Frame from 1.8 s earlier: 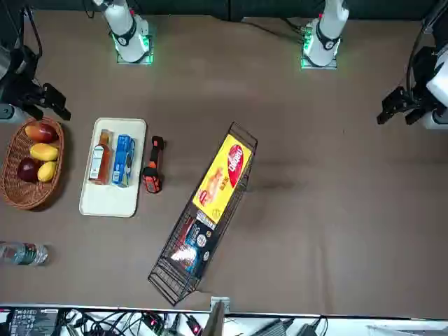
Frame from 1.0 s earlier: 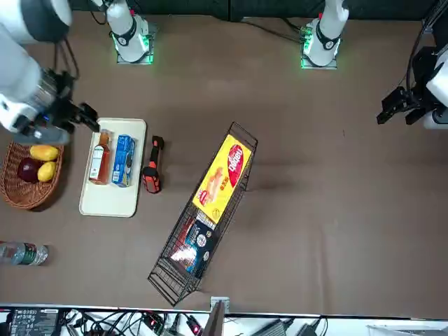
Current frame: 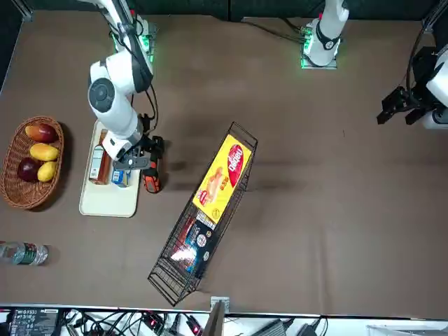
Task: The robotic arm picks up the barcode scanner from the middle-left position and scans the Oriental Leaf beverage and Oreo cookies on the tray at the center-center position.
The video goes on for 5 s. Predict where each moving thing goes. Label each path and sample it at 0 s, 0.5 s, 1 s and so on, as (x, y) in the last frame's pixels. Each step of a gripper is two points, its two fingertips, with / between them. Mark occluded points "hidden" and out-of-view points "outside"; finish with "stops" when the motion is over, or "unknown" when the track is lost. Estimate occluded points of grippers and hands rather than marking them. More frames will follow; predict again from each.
orange and black barcode scanner: (153, 167) (153, 167) (153, 167) (153, 167) (153, 167) (154, 167) (152, 167) (147, 167) (139, 166) (122, 161) (109, 156)
left gripper: (162, 155)/(145, 154) (165, 157)/(148, 156) (165, 159)/(149, 158) (166, 160)/(150, 159) (165, 162)/(150, 160) (162, 161)/(152, 160) (158, 161)/(150, 159) (153, 161)/(145, 159) (145, 159)/(137, 157) (128, 154)/(120, 153) (114, 149)/(105, 148)

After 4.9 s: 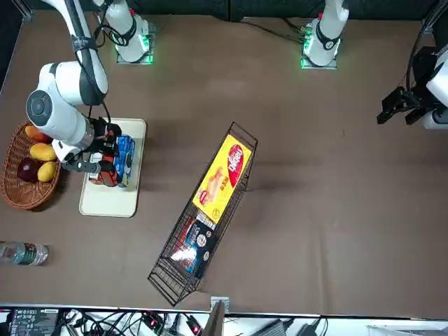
orange and black barcode scanner: (109, 157) (110, 154) (109, 153) (100, 150) (90, 148) (84, 146) (82, 149) (81, 151) (81, 152) (88, 159) (108, 161)
left gripper: (114, 149)/(105, 148) (115, 147)/(107, 146) (115, 146)/(106, 145) (105, 144)/(97, 142) (96, 142)/(87, 140) (89, 141)/(81, 139) (88, 144)/(80, 141) (87, 146)/(79, 143) (87, 148)/(79, 144) (94, 154)/(85, 151) (114, 155)/(105, 152)

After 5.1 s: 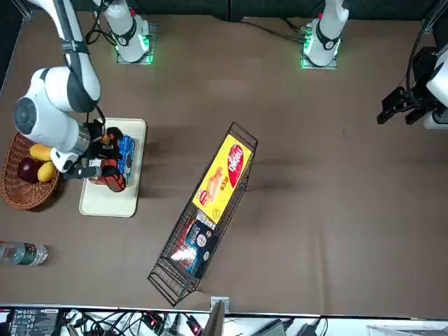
orange and black barcode scanner: (112, 162) (123, 165) (133, 166) (144, 167) (154, 167) stops
left gripper: (118, 155)/(109, 153) (129, 159)/(120, 156) (139, 160)/(130, 158) (150, 161)/(141, 159) (160, 162)/(152, 160) (162, 164)/(152, 161) (163, 165)/(152, 162) (166, 168)/(150, 162) (152, 168)/(134, 164) (119, 164)/(96, 164) (100, 147)/(74, 146)

